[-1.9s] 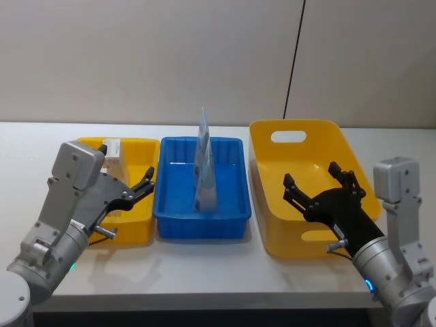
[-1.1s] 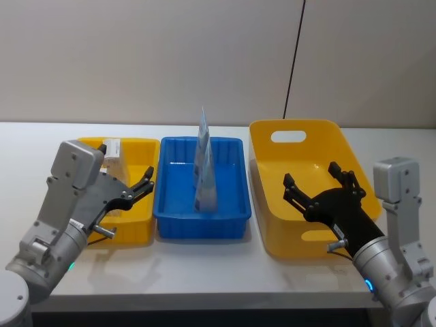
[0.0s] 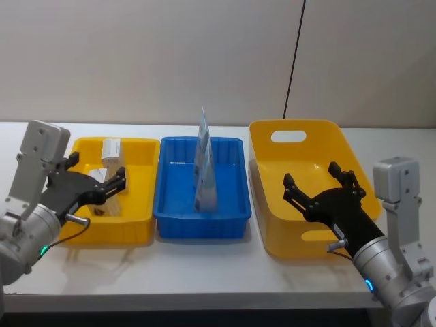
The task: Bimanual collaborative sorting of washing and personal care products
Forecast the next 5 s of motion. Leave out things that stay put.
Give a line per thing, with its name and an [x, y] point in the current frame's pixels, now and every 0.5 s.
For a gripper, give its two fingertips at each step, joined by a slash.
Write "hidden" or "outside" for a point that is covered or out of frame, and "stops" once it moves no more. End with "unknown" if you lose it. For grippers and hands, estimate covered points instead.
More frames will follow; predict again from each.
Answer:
white marbled soap box: [104, 193] [104, 193] [104, 193] [104, 193] [104, 193] [103, 193] [103, 193] [102, 193] [102, 191] [104, 185] [106, 178]
robot's left gripper: [78, 155]/[121, 171] [68, 156]/[110, 165] [66, 166]/[107, 171] [68, 177]/[108, 180] [76, 184]/[115, 187] [81, 191]/[119, 193] [81, 191]/[119, 193] [86, 189]/[112, 191] [92, 187]/[106, 187] [93, 174]/[108, 175] [96, 165]/[112, 168]

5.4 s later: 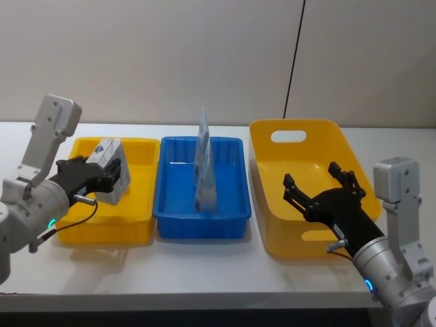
white marbled soap box: [108, 172] [129, 158] [150, 144] [179, 146] [210, 161] [235, 189] [241, 200] [239, 206] [227, 209] [215, 212] [207, 213]
robot's left gripper: [99, 157]/[115, 163] [114, 138]/[130, 146] [142, 127]/[156, 138] [173, 130]/[184, 143] [205, 143]/[213, 159] [235, 170]/[239, 189] [246, 184]/[248, 204] [239, 187]/[241, 207] [217, 197]/[219, 217] [208, 197]/[209, 218] [206, 194]/[207, 215]
robot's right gripper: [288, 176]/[332, 163] [288, 176]/[332, 163] [288, 176]/[332, 163] [287, 176]/[332, 163] [287, 176]/[332, 163] [287, 176]/[332, 163] [287, 176]/[332, 163] [287, 176]/[332, 163] [288, 176]/[332, 163] [288, 176]/[332, 163] [281, 174]/[323, 158]

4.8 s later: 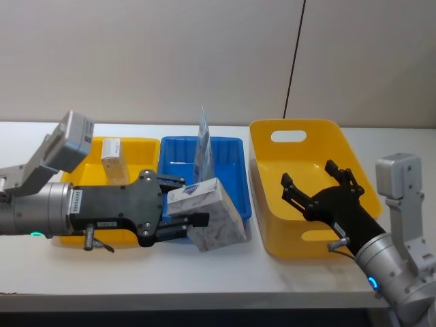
robot's right gripper: [285, 176]/[328, 162] [275, 171]/[314, 152] [261, 168]/[293, 139] [259, 156]/[283, 121] [278, 153]/[299, 117] [293, 175]/[314, 139] [293, 200]/[309, 159] [276, 209]/[287, 164] [257, 226]/[263, 177] [239, 236]/[244, 185] [220, 235]/[228, 185]

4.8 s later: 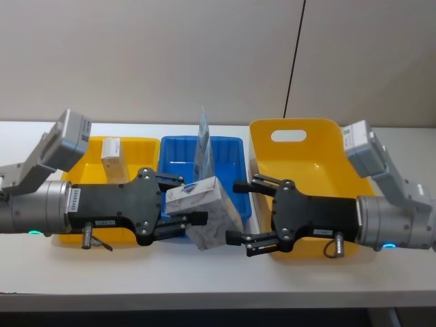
white marbled soap box: [206, 213] [206, 213] [206, 213] [205, 212] [203, 211] [212, 207] [223, 202] [244, 190] [277, 168] [301, 157] [323, 149]
robot's left gripper: [205, 193]/[206, 214] [205, 193]/[206, 214] [205, 193]/[206, 214] [205, 193]/[206, 214] [206, 190]/[208, 218] [204, 178]/[207, 231] stops
robot's right gripper: [226, 234]/[234, 184] [214, 238]/[222, 188] [207, 233]/[212, 197] [205, 225]/[207, 206] [203, 226]/[205, 207] [203, 226]/[205, 207] [216, 222]/[218, 203] [243, 204]/[247, 187] [275, 182]/[282, 167] [301, 164]/[311, 152] [322, 154]/[335, 145]

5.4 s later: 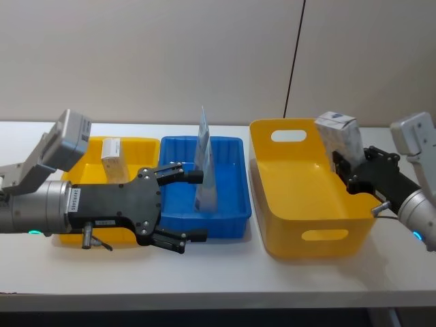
white marbled soap box: [340, 142] [350, 145] [360, 148] [366, 150] [368, 151] [367, 151] [367, 151] [367, 151] [364, 153] [355, 156] [338, 158]
large yellow basket with handles: [314, 189] [315, 188] [315, 187] [317, 186] [319, 185] [320, 185] [320, 185] [321, 186] [322, 187] [323, 190] [324, 190]
robot's right gripper: [337, 152]/[352, 145] [352, 154]/[367, 148] [361, 156]/[377, 153] [362, 157]/[377, 155] [362, 158]/[377, 156] [361, 158]/[377, 156] [361, 158]/[377, 156] [361, 158]/[377, 156] [362, 158]/[377, 156] [352, 164]/[367, 162] [334, 169]/[348, 166]

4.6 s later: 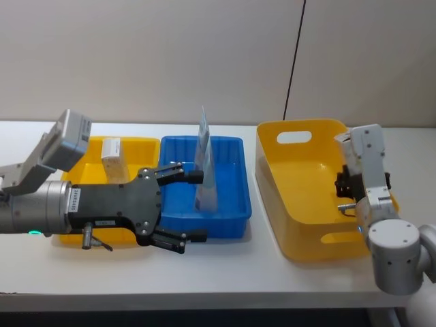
white marbled soap box: [353, 157] [335, 158] [326, 151] [310, 159] [319, 155] stops
robot's right gripper: [348, 166]/[363, 163] [330, 168]/[344, 165] [324, 159]/[338, 155] [314, 162]/[344, 155] [309, 160]/[349, 151] [322, 160]/[364, 149] [326, 180]/[369, 166] [303, 216]/[344, 197] [275, 241]/[319, 223] [262, 247]/[307, 232] [255, 239]/[300, 223]

